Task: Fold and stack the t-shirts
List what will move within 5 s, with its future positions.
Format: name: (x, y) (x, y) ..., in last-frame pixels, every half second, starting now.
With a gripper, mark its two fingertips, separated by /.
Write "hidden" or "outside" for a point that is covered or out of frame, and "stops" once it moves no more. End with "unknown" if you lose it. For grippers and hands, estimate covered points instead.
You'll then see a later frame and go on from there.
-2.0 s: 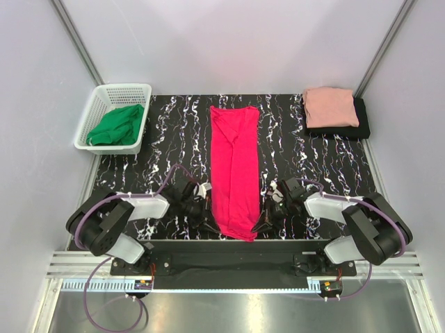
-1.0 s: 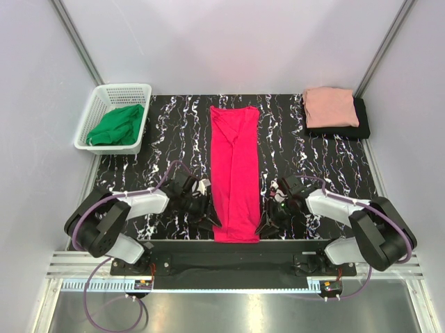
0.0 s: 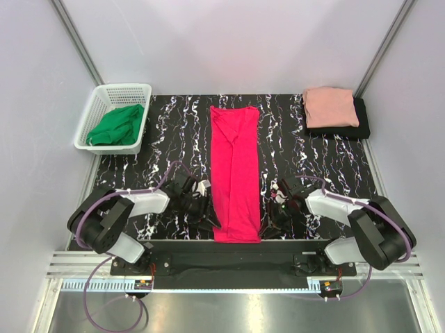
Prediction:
red t-shirt: (235, 173) (235, 173) (235, 173) (235, 173) (235, 173) (235, 173) (235, 173) (235, 171) (235, 165) (235, 159) (235, 156)
robot's left gripper: (214, 230)/(221, 227) (213, 234)/(220, 231) (212, 239)/(219, 235) (213, 239)/(219, 236) (215, 241)/(220, 238) (218, 241)/(218, 241) (217, 241)/(217, 241) (219, 231)/(219, 231) (218, 216)/(218, 216) (218, 197)/(218, 197) (218, 189)/(218, 189)
robot's right gripper: (259, 235)/(264, 237) (255, 239)/(260, 242) (255, 239)/(259, 241) (255, 238)/(259, 241) (255, 238)/(259, 241) (257, 239)/(257, 239) (259, 239)/(259, 239) (257, 233)/(257, 233) (255, 223)/(255, 223) (258, 203)/(258, 203) (259, 191)/(259, 191)

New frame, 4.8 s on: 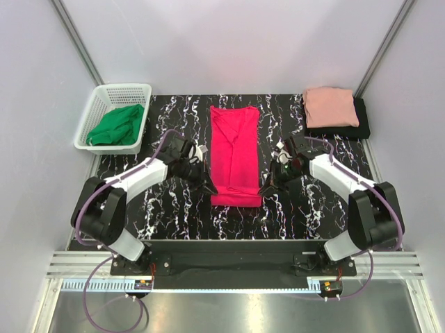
robot's left gripper: (217, 193)/(217, 193) (218, 184)/(218, 184) (218, 175)/(218, 175) (216, 174)/(216, 174) (216, 170)/(216, 170) (216, 170)/(216, 170) (216, 170)/(216, 170) (215, 170)/(218, 169) (213, 170)/(218, 167) (214, 166)/(218, 164) (214, 166)/(218, 164)
robot's right gripper: (260, 194)/(260, 194) (259, 184)/(259, 184) (257, 177)/(257, 177) (256, 171)/(256, 171) (256, 168)/(256, 168) (255, 167)/(255, 167) (255, 167)/(255, 167) (256, 168)/(256, 169) (254, 160)/(255, 160) (253, 159)/(254, 160) (255, 149)/(257, 150)

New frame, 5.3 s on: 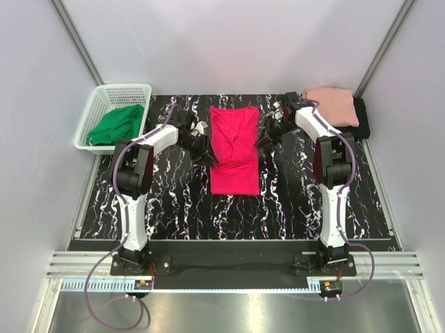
robot's left gripper: (214, 166)/(218, 164) (213, 174)/(217, 172) (217, 180)/(222, 178) (220, 171)/(225, 169) (219, 170)/(224, 168) (217, 162)/(221, 159) (210, 170)/(215, 167) (199, 187)/(205, 183) (193, 196)/(202, 192) (194, 211)/(205, 207) (204, 205)/(215, 201)
robot's right gripper: (255, 147)/(257, 148) (261, 157)/(263, 158) (264, 168)/(266, 169) (264, 168)/(266, 169) (264, 169)/(266, 170) (264, 169)/(265, 170) (266, 177)/(268, 178) (270, 191)/(272, 192) (272, 201)/(274, 204) (269, 212)/(274, 216) (259, 198)/(266, 203)

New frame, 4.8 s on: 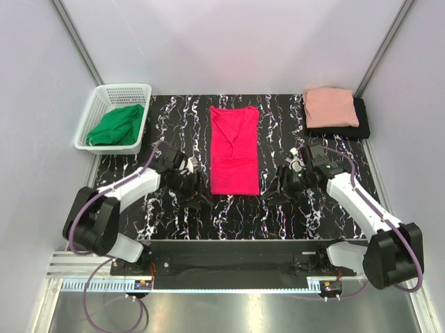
red t-shirt: (234, 151) (234, 151) (234, 151) (234, 151) (234, 151) (234, 151) (234, 151) (234, 149) (234, 144) (234, 139) (235, 136)
robot's left gripper: (201, 207)/(212, 203) (207, 204)/(217, 198) (209, 203)/(218, 197) (212, 199)/(220, 193) (214, 198)/(221, 192) (216, 197)/(219, 193) (217, 195)/(217, 195) (216, 189)/(216, 189) (216, 178)/(216, 178) (218, 157)/(218, 157) (219, 141)/(219, 141)
robot's right gripper: (262, 198)/(268, 203) (257, 202)/(264, 209) (253, 201)/(260, 209) (251, 200)/(257, 207) (247, 196)/(252, 202) (247, 193)/(250, 198) (249, 194)/(249, 194) (249, 183)/(249, 183) (250, 180)/(250, 180) (251, 160)/(251, 160) (252, 141)/(252, 141)

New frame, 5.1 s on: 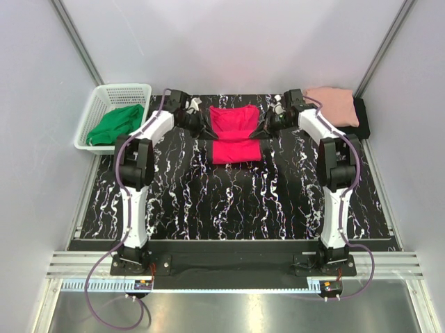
red t-shirt: (235, 135) (235, 133) (235, 132) (237, 127) stops
robot's left gripper: (217, 138)/(217, 138) (217, 132)/(217, 132) (219, 125)/(219, 125) (220, 123)/(220, 123) (220, 122)/(220, 122) (218, 119)/(218, 119) (212, 125)/(219, 116) (208, 134)/(216, 124) (206, 157)/(217, 149) (210, 184)/(210, 184) (218, 168)/(218, 168)
robot's right gripper: (251, 138)/(251, 138) (250, 133)/(250, 133) (251, 128)/(251, 128) (249, 117)/(249, 117) (248, 118)/(248, 118) (247, 118)/(247, 118) (245, 108)/(251, 122) (249, 107)/(255, 121) (255, 132)/(260, 148) (268, 179)/(268, 179) (269, 164)/(271, 165)

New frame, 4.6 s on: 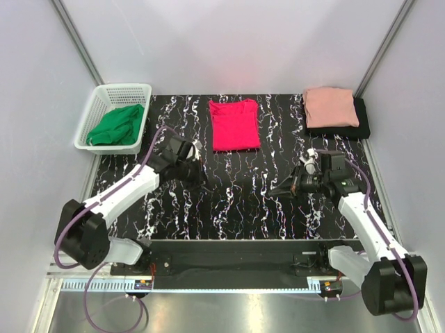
red t-shirt: (235, 126) (235, 126) (235, 126) (235, 126) (236, 126) (237, 138) (237, 150) stops
robot's left gripper: (212, 190)/(212, 190) (221, 155)/(221, 155) (223, 145)/(223, 145) (222, 140)/(222, 140) (222, 147)/(222, 147) (219, 159)/(219, 159) (210, 186)/(210, 186) (208, 184)/(215, 183) (217, 168)/(224, 167) (215, 167)/(222, 166) (219, 169)/(219, 169)
robot's right gripper: (270, 193)/(270, 193) (267, 147)/(269, 149) (241, 147)/(241, 147) (247, 134)/(247, 134) (250, 145)/(250, 145) (254, 160)/(254, 160) (258, 183)/(258, 183) (254, 175)/(255, 175) (248, 164)/(250, 165) (251, 166)/(253, 167) (251, 172)/(251, 172)

